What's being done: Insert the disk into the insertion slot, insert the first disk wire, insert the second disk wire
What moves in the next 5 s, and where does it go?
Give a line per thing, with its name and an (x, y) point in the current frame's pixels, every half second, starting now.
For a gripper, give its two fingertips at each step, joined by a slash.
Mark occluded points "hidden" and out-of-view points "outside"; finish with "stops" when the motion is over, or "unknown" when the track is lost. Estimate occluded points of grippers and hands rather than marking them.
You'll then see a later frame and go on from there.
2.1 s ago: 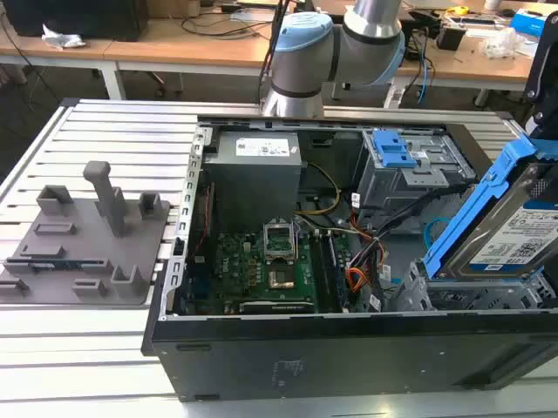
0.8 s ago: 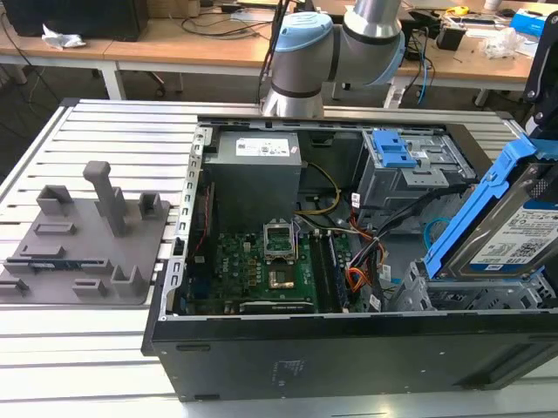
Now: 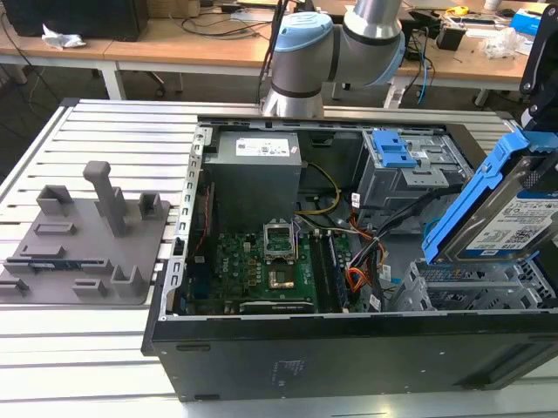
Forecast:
hard disk in blue caddy: (504, 202) (505, 203) (506, 203) (507, 204) (508, 205) (505, 206) (502, 210) (499, 214) (497, 217) (495, 220) (493, 222)
gripper: (516, 158)/(533, 183) (518, 159)/(536, 184) (520, 160)/(537, 185) (519, 161)/(536, 185) (516, 161)/(533, 184) (513, 163)/(530, 186) (509, 167)/(525, 190) (506, 171)/(522, 194) (504, 174)/(520, 197) (502, 176)/(518, 199) (500, 179)/(515, 202)

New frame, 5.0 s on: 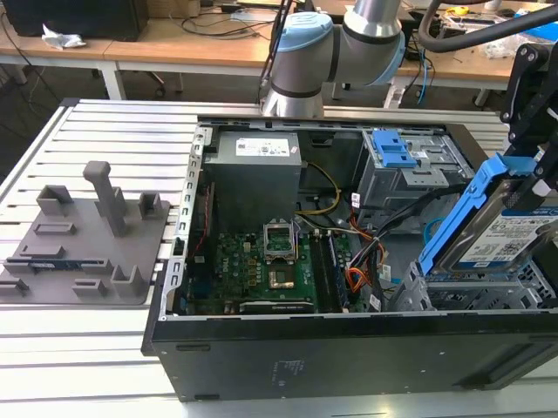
hard disk in blue caddy: (493, 222) (492, 224) (489, 229) (485, 235) (481, 241) (478, 246) (469, 264) (460, 281) (454, 291) stops
gripper: (500, 179)/(515, 202) (498, 182)/(513, 205) (495, 187)/(510, 210) (491, 193)/(505, 216) (487, 201)/(500, 224) (481, 209)/(494, 232) (478, 205)/(498, 239) (477, 199)/(502, 244) stops

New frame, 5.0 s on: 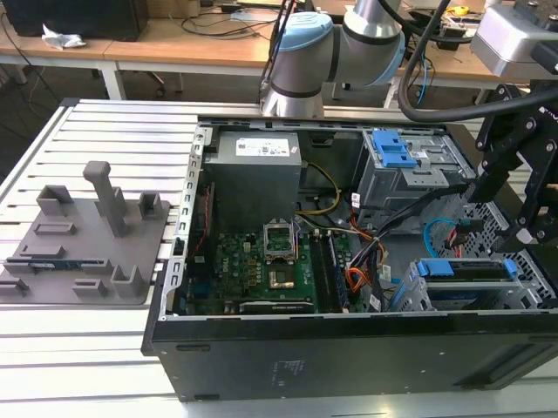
gripper: (477, 200)/(502, 244) (486, 217)/(514, 261) (486, 223)/(517, 263) (467, 195)/(493, 225) (481, 191)/(508, 219) (480, 194)/(506, 222) (476, 194)/(497, 221) (472, 186)/(493, 211) (475, 185)/(496, 208) (474, 189)/(496, 211) (471, 191)/(493, 214)

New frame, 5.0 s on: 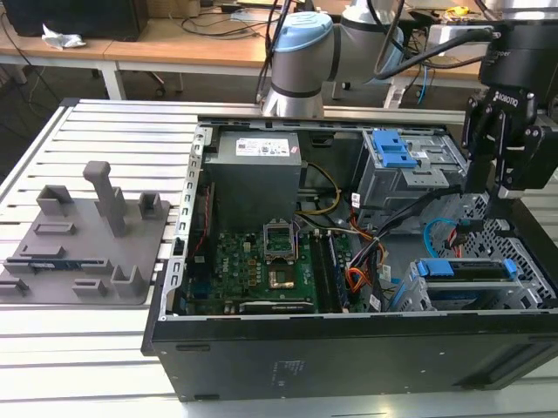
gripper: (471, 191)/(493, 214) (470, 196)/(491, 218) (470, 201)/(488, 222) (472, 210)/(483, 224) (471, 213)/(483, 226) (468, 212)/(480, 225) (465, 213)/(477, 225) (465, 213)/(476, 225) (465, 215)/(473, 224) (465, 215)/(473, 223) (469, 219)/(471, 222)

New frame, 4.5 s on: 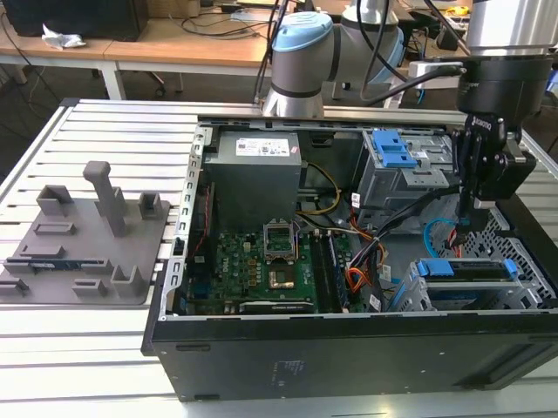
gripper: (465, 215)/(473, 223) (469, 219)/(471, 222) (471, 219)/(474, 222) (474, 220)/(477, 222) (474, 217)/(477, 220) (475, 216)/(478, 220) (474, 219)/(477, 222) (476, 224)/(478, 228) (479, 231)/(482, 235) (481, 234)/(484, 238) (482, 235)/(485, 240)

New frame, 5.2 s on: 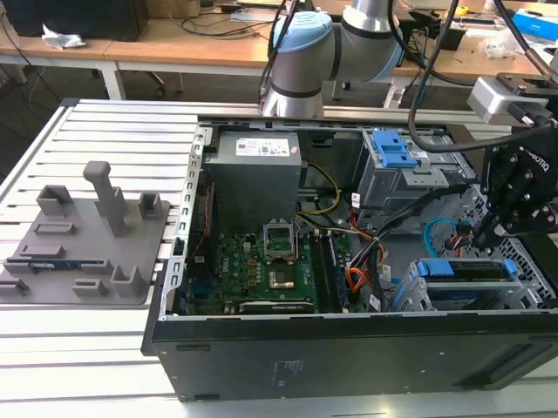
gripper: (484, 236)/(486, 241) (489, 245)/(491, 250) (489, 245)/(492, 250) (488, 243)/(490, 247) (488, 243)/(490, 248) (488, 243)/(491, 248) (489, 246)/(491, 251) stops

